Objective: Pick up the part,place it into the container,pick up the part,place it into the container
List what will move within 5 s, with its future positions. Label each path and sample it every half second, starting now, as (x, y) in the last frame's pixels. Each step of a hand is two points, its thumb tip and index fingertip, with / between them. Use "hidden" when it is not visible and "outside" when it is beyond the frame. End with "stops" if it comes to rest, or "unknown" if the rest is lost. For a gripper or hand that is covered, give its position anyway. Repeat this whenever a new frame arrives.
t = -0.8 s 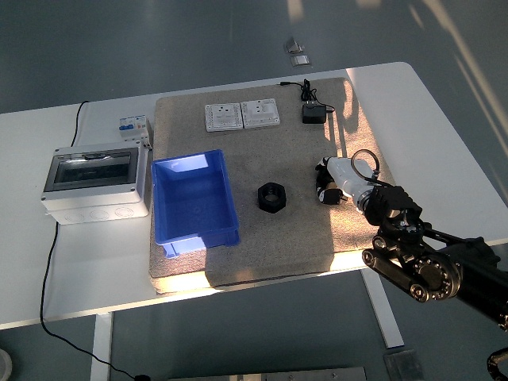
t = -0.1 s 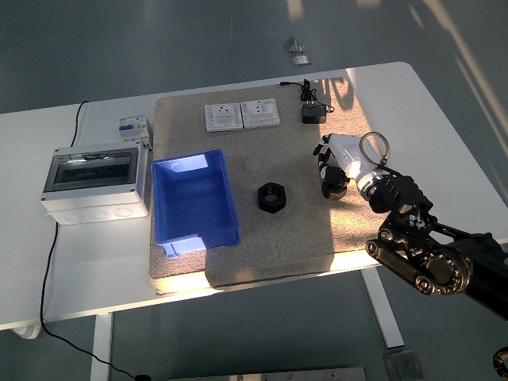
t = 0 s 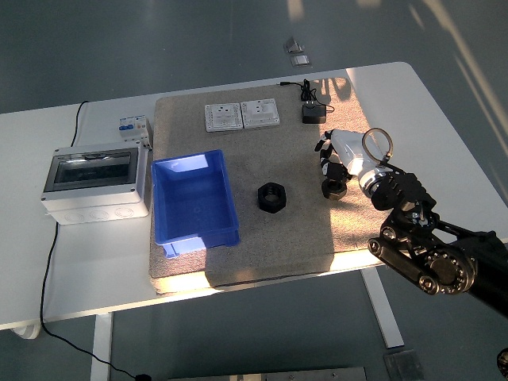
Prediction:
small black hex nut: (333, 188) (333, 188) (333, 188) (333, 188) (310, 171) (234, 184) (198, 209) (217, 209) (211, 216) (211, 222) (214, 224)
white and black robot hand: (324, 168)/(316, 150) (330, 190)/(333, 144) (328, 202)/(337, 149) (327, 205)/(335, 165) (303, 187)/(309, 155) (232, 202)/(228, 172) (203, 226)/(191, 196) (207, 220)/(192, 165) (249, 207)/(248, 156) (265, 206)/(273, 161) (262, 208)/(269, 170)

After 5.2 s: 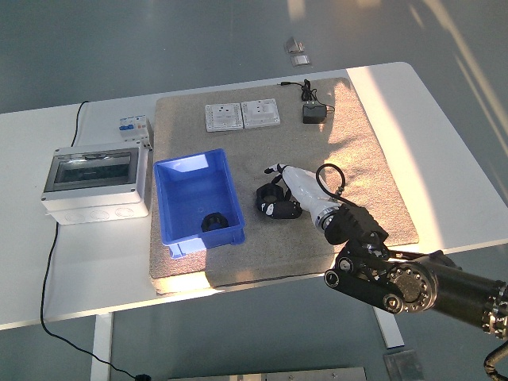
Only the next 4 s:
large black hex nut: (270, 198) (269, 202) (268, 202) (268, 183) (201, 182) (211, 209) (185, 218) stops
white and black robot hand: (261, 207)/(265, 171) (264, 218)/(264, 181) (265, 220)/(260, 183) (264, 201)/(259, 167) (204, 205)/(189, 164) (214, 228)/(198, 193) (210, 217)/(201, 183) (318, 136)/(321, 106) (502, 90)/(464, 81)

